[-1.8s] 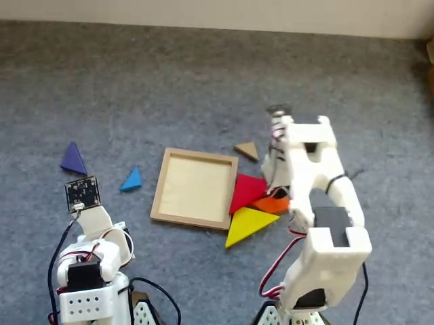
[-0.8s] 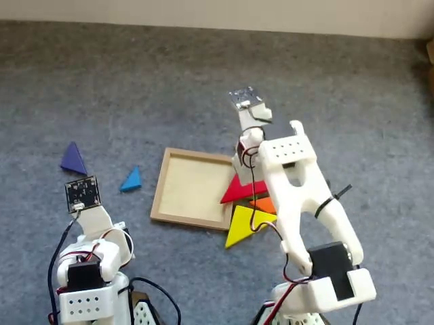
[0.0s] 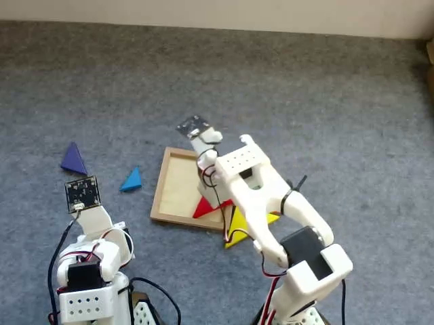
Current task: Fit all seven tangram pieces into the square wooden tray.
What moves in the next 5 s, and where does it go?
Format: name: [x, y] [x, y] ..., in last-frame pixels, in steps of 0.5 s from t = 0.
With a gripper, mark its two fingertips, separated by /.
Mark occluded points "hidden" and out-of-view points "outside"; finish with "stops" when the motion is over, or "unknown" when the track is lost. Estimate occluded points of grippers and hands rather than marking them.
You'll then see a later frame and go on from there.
large red triangle: [216, 202] [201, 201] [193, 204] stops
right gripper: [220, 205]/[235, 196] [203, 210]/[217, 200] [191, 217]/[205, 205] [192, 226]/[207, 214] [205, 215]/[221, 205] [219, 200]/[234, 199] [226, 196]/[240, 202] [227, 201]/[240, 210] [231, 209]/[244, 217] [234, 208]/[247, 216] [233, 206]/[247, 214]

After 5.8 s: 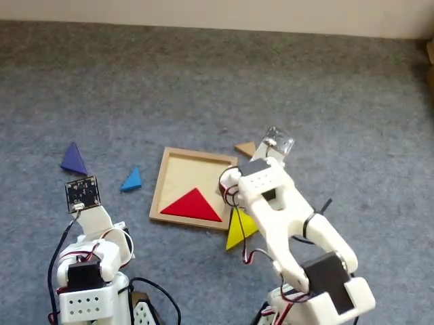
large yellow triangle: [247, 225] [251, 231] [253, 234] [256, 237] [259, 239] [259, 240] [259, 240] [259, 240] [261, 242] [264, 244] [264, 245]
right gripper: [233, 203]/[247, 211] [233, 215]/[247, 222] [233, 220]/[248, 227] [235, 225]/[249, 230] [235, 228]/[250, 233] [235, 229]/[249, 234] [236, 229]/[250, 234] [236, 230]/[251, 233] [236, 234]/[251, 237] [236, 242]/[251, 244] [236, 240]/[251, 242]

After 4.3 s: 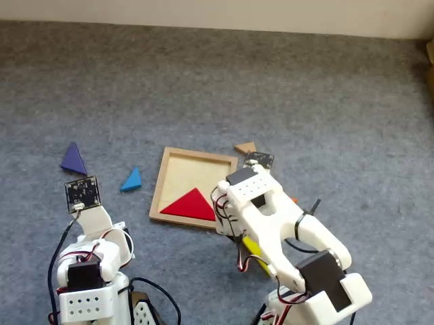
large yellow triangle: [264, 244] [264, 244] [266, 247] [267, 247] [266, 247] [265, 247] [264, 247] [260, 249] [253, 249] [245, 244] [239, 239]
right gripper: [236, 242]/[251, 244] [236, 242]/[251, 244] [235, 236]/[251, 238] [235, 234]/[252, 237] [236, 238]/[256, 240] [237, 242]/[261, 243] [238, 244]/[264, 244] [238, 243]/[264, 244] [240, 234]/[263, 237] [241, 217]/[259, 221] [216, 189]/[243, 192]

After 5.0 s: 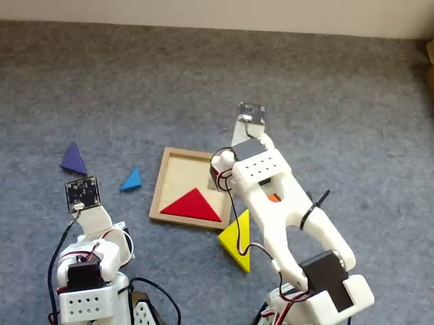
large yellow triangle: [239, 239] [239, 239] [236, 238] [231, 227] [221, 210] [217, 205] [206, 199] [208, 203] [210, 205] [210, 202] [210, 200]
left gripper: [107, 245]/[114, 243] [107, 245]/[114, 243] [107, 245]/[114, 243] [107, 245]/[114, 243] [107, 245]/[114, 243] [107, 245]/[114, 243] [107, 245]/[114, 243] [107, 245]/[114, 243] [104, 245]/[111, 243] [100, 246]/[107, 243] [98, 246]/[105, 243]
right gripper: [216, 189]/[243, 192] [258, 210]/[270, 209] [249, 243]/[262, 238] [238, 240]/[251, 235] [225, 212]/[240, 208] [216, 206]/[231, 201] [203, 202]/[218, 195] [211, 204]/[226, 198] [222, 212]/[236, 207] [228, 209]/[243, 205] [226, 196]/[241, 193]

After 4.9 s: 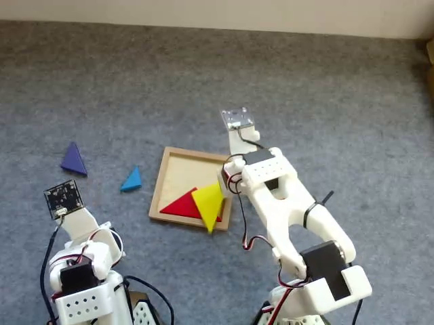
large yellow triangle: [210, 200] [211, 200] [215, 193] [216, 190] stops
right gripper: [227, 196]/[242, 194] [223, 193]/[238, 190] [216, 202]/[231, 197] [215, 198]/[231, 194] [231, 189]/[251, 186] [237, 189]/[260, 184] [233, 177]/[255, 173] [226, 163]/[248, 158] [203, 175]/[223, 166] [192, 179]/[212, 169] [199, 173]/[220, 163]

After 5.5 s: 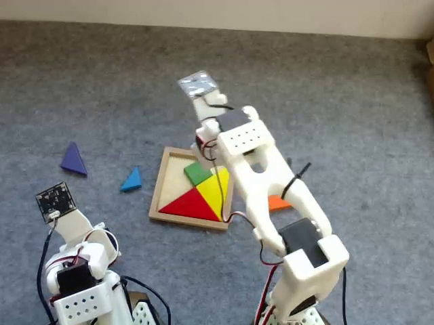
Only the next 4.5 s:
small tan triangle: [248, 150] hidden hidden hidden hidden hidden hidden hidden [184, 185] [184, 186]
right gripper: [207, 167]/[229, 158] [221, 162]/[241, 155] [235, 157]/[254, 153] [237, 153]/[255, 150] [227, 154]/[243, 152] [185, 174]/[200, 176] [175, 183]/[190, 185] [174, 188]/[190, 189] [175, 183]/[193, 184] [176, 188]/[193, 187]

